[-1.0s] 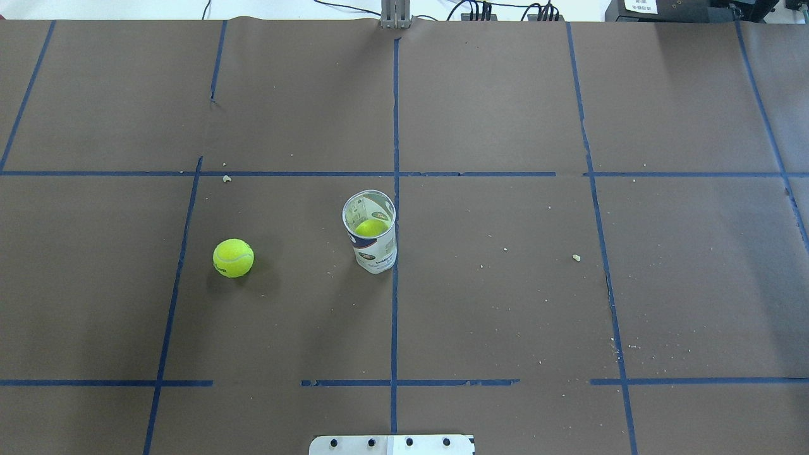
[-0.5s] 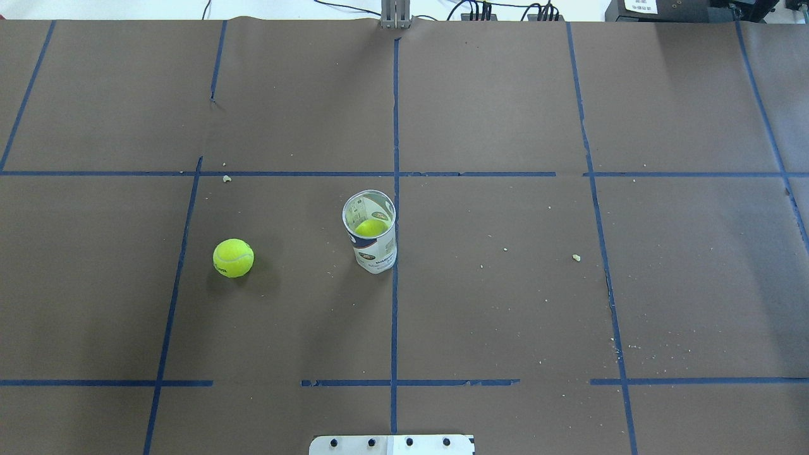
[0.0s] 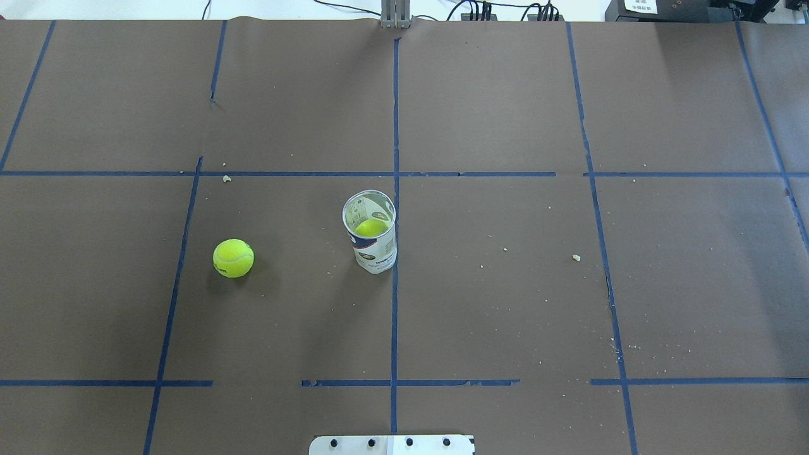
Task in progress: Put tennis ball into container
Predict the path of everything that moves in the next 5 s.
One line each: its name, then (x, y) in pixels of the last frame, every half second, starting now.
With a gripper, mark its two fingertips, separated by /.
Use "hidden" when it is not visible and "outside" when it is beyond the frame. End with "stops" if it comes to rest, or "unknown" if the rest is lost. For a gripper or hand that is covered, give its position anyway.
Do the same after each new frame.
yellow tennis ball: (233, 258) (233, 258) (233, 258) (233, 258) (233, 258) (233, 258) (233, 258) (233, 258) (233, 258) (232, 245) (244, 222)
robot's left gripper: outside outside outside/(41, 132) (106, 168)/(157, 165) (179, 210)/(229, 203) (204, 239)/(252, 231) (211, 253)/(257, 245) (213, 263)/(259, 256) (224, 262)/(257, 257) (220, 246)/(255, 240) (219, 215)/(259, 206)

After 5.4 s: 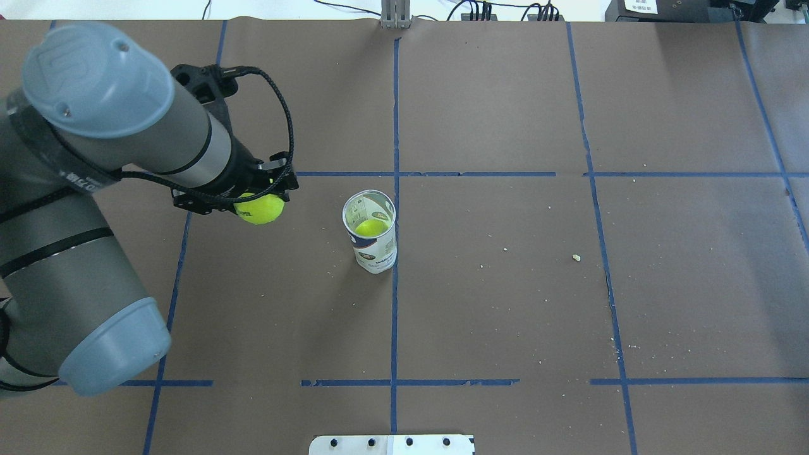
yellow tennis ball: (258, 201) (341, 200) (370, 208) (370, 217) stops
robot's left gripper: (274, 204)/(316, 190) (347, 209)/(387, 194) (350, 213)/(391, 198) (340, 216)/(398, 194) (268, 187)/(330, 179) (75, 102)/(132, 116) outside outside outside outside outside

